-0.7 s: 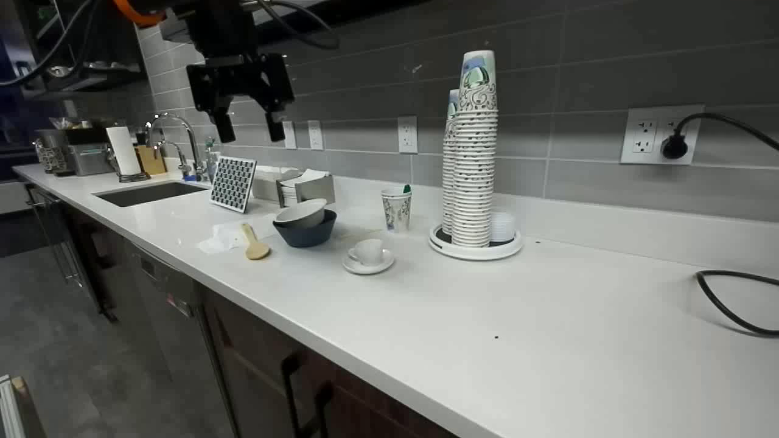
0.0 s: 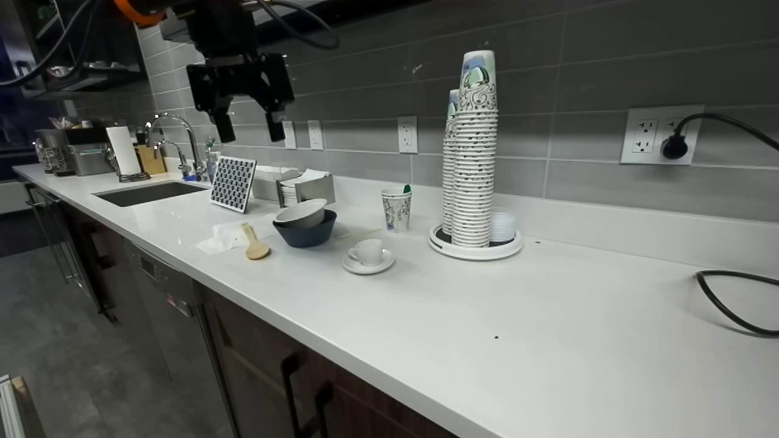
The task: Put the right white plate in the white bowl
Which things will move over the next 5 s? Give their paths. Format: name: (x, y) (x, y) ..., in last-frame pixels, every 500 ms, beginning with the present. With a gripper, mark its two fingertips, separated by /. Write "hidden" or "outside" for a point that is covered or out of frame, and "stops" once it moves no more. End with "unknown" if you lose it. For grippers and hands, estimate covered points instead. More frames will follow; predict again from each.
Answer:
gripper: (278, 141)/(232, 142) (278, 141)/(232, 142) (320, 142)/(280, 149) (325, 182)/(291, 186) (315, 196)/(283, 195) (315, 189)/(284, 188) (295, 188)/(266, 190) (298, 190)/(270, 195) (294, 186)/(268, 192) (292, 205)/(270, 210) (297, 210)/(283, 215)

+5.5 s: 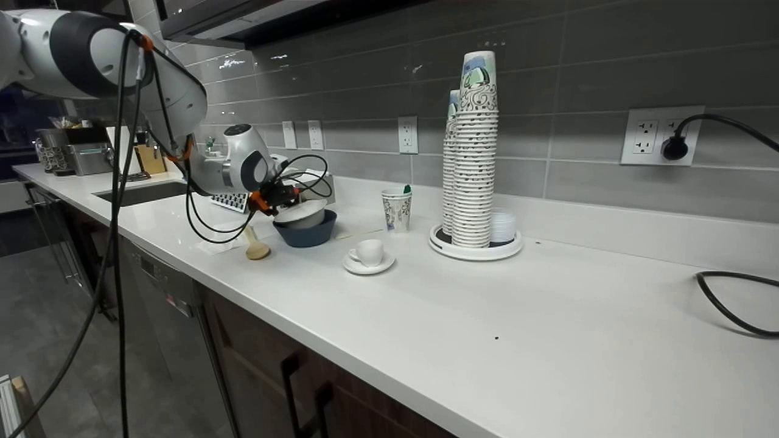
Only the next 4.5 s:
small translucent white plate: hidden hidden hidden hidden (291, 178) (276, 175) (286, 191) (297, 206) (301, 214) (301, 215)
gripper: (294, 214)/(281, 219) (298, 209)/(285, 214) (300, 217)/(296, 218) (294, 201)/(292, 202) (281, 167)/(280, 168) (264, 169)/(263, 170) (282, 186)/(282, 186) (286, 202)/(285, 202) (272, 203)/(258, 202) (252, 199)/(227, 197)

